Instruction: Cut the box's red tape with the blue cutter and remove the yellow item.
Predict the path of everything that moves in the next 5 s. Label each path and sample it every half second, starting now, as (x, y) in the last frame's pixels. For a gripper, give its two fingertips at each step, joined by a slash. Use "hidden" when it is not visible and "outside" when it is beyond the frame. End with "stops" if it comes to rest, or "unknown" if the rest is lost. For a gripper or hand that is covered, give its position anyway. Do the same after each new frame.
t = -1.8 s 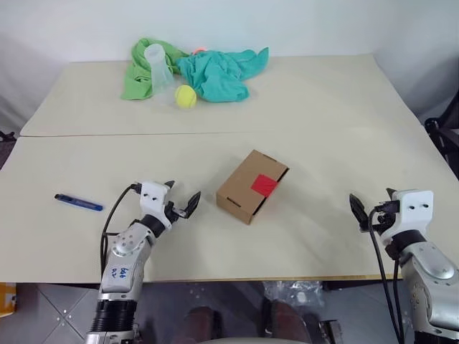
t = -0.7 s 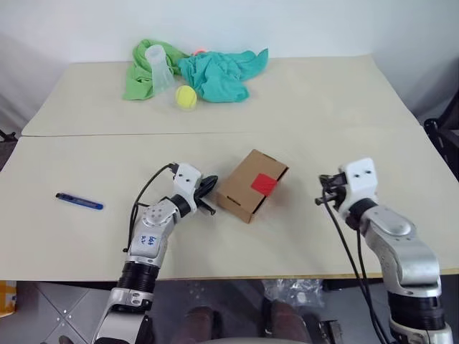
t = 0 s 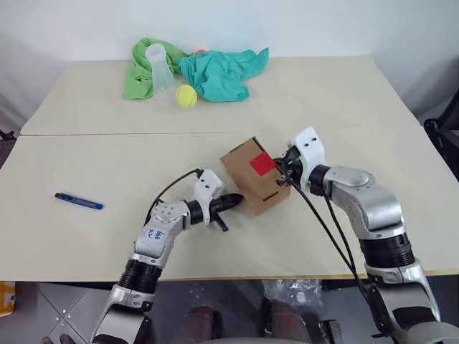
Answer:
cardboard box with red tape: (256, 176) (256, 176) (258, 176) (265, 182) (271, 193) (277, 204) (277, 207) (277, 207) (280, 207) stops
blue utility cutter: (80, 202) (79, 201) (79, 199) (78, 199) (78, 199) (78, 199) (78, 199) (79, 198) (83, 195) stops
left gripper: (242, 196)/(243, 198) (218, 179)/(219, 181) (207, 160)/(209, 163) (232, 157)/(233, 159) (242, 168)/(243, 171) (246, 179)/(246, 182) (237, 159)/(245, 167) (178, 132)/(206, 136) (95, 156)/(136, 137) (81, 193)/(117, 167) (91, 204)/(114, 184)
right gripper: (273, 162)/(275, 160) (302, 181)/(304, 179) (315, 199)/(317, 197) (299, 205)/(301, 203) (304, 209)/(307, 207) (314, 219)/(317, 216) (326, 209)/(341, 199) (327, 181)/(352, 157) (301, 174)/(312, 146) (293, 176)/(301, 148) (291, 178)/(299, 151)

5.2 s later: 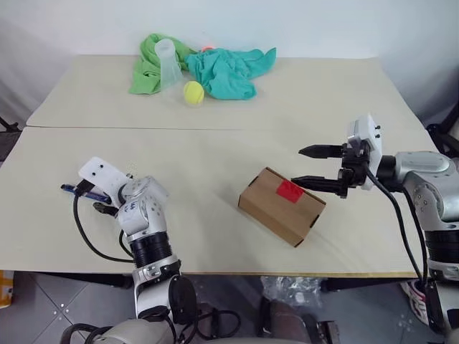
blue utility cutter: (85, 194) (83, 196) (78, 199) (78, 203) (76, 205) (78, 206) hidden hidden hidden hidden (157, 183)
left gripper: (93, 204)/(112, 188) (95, 204)/(100, 196) (89, 208)/(93, 200) (87, 210)/(91, 203) (84, 212)/(89, 204) (83, 212)/(89, 203) (74, 213)/(99, 193) (80, 212)/(100, 197) (90, 212)/(94, 207) (118, 199)/(121, 198) (151, 195)/(153, 199)
right gripper: (290, 179)/(298, 152) (292, 179)/(301, 151) (293, 179)/(302, 151) (294, 179)/(303, 151) (295, 178)/(305, 150) (297, 177)/(308, 150) (298, 178)/(309, 151) (298, 178)/(310, 151) (299, 178)/(311, 151) (290, 180)/(301, 150) (279, 182)/(290, 149)

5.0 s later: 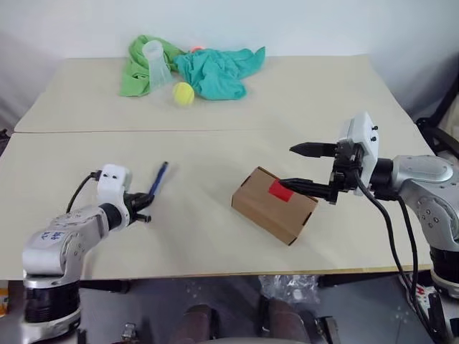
blue utility cutter: (157, 183) (183, 219) (195, 247) (195, 247) (194, 248) (194, 248) (194, 249) (200, 199) (204, 158) (216, 152) (219, 150)
left gripper: (151, 195)/(153, 199) (166, 223)/(167, 229) (181, 242)/(181, 249) (181, 242)/(181, 249) (180, 242)/(179, 250) (180, 243)/(179, 251) (179, 244)/(179, 252) (184, 197)/(185, 205) (191, 157)/(193, 164) (200, 151)/(202, 159) (203, 149)/(205, 157)
right gripper: (279, 182)/(290, 149) (268, 196)/(278, 160) (223, 229)/(224, 212) (224, 244)/(222, 239) (219, 252)/(219, 244) (210, 252)/(209, 245) (202, 252)/(202, 245) (217, 199)/(226, 187) (227, 151)/(242, 138) (219, 153)/(234, 143) (219, 153)/(232, 143)

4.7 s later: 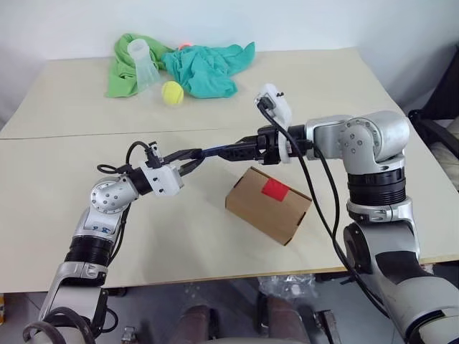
blue utility cutter: (219, 150) (219, 149) (221, 150) (222, 149) (226, 144) (246, 141) (284, 144) (303, 157) (299, 167) stops
left gripper: (202, 150)/(204, 158) (203, 148)/(205, 156) (204, 149)/(207, 157) (205, 148)/(208, 156) (199, 149)/(205, 163) (200, 149)/(210, 173) (231, 159)/(240, 181) (265, 183)/(267, 188) (267, 189)/(268, 192) stops
right gripper: (217, 153)/(232, 144) (220, 152)/(232, 143) (222, 151)/(231, 142) (223, 150)/(232, 142) (229, 147)/(238, 139) (251, 144)/(259, 136) (290, 147)/(298, 139) (308, 161)/(315, 154) (304, 171)/(310, 164) stops

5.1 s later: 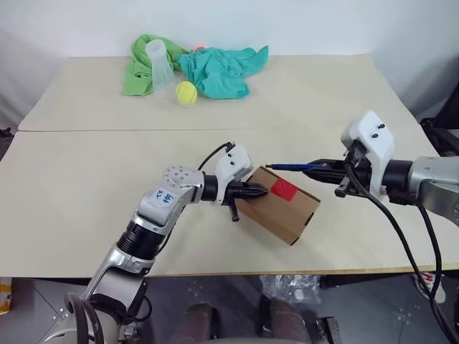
cardboard box with red tape: (276, 205) (276, 205) (278, 206) (279, 207) (281, 208) (282, 209) (284, 210) (284, 210) (284, 210) (283, 209) (274, 209)
blue utility cutter: (296, 167) (302, 174) (306, 178) (310, 181) (314, 183) (323, 190) (332, 199) (339, 201) (349, 163) (349, 191) (341, 196)
left gripper: (267, 189)/(268, 192) (267, 189)/(268, 192) (269, 190)/(270, 193) (270, 191)/(270, 194) (271, 191)/(272, 194) (273, 191)/(274, 194) (275, 191)/(275, 194) (276, 191)/(276, 194) (277, 191)/(278, 193) (276, 183)/(277, 186) (240, 170)/(241, 173)
right gripper: (301, 171)/(308, 164) (306, 178)/(311, 171) (311, 182)/(317, 174) (316, 186)/(323, 177) (322, 189)/(329, 180) (333, 199)/(342, 188) (346, 210)/(356, 199) (354, 212)/(365, 200) (362, 180)/(377, 168) (352, 206)/(363, 202) (360, 195)/(389, 181)

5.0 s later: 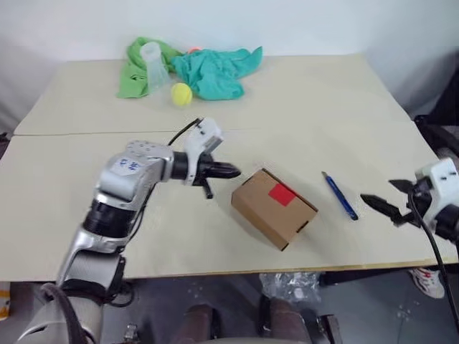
left gripper: (240, 170)/(241, 173) (250, 217)/(251, 220) (242, 198)/(242, 201) (240, 186)/(240, 188) (252, 175)/(252, 177) (265, 185)/(265, 188) (268, 195)/(268, 199) (267, 195)/(267, 198) (265, 193)/(265, 197) (262, 192)/(262, 196) (258, 194)/(258, 197)
right gripper: (360, 195)/(389, 181) (315, 190)/(322, 186) (294, 198)/(295, 194) (288, 194)/(289, 191) (297, 184)/(311, 174) (294, 189)/(318, 174) (291, 202)/(315, 185) (300, 222)/(322, 202) (308, 240)/(327, 217) (296, 226)/(313, 211) (292, 215)/(303, 210)

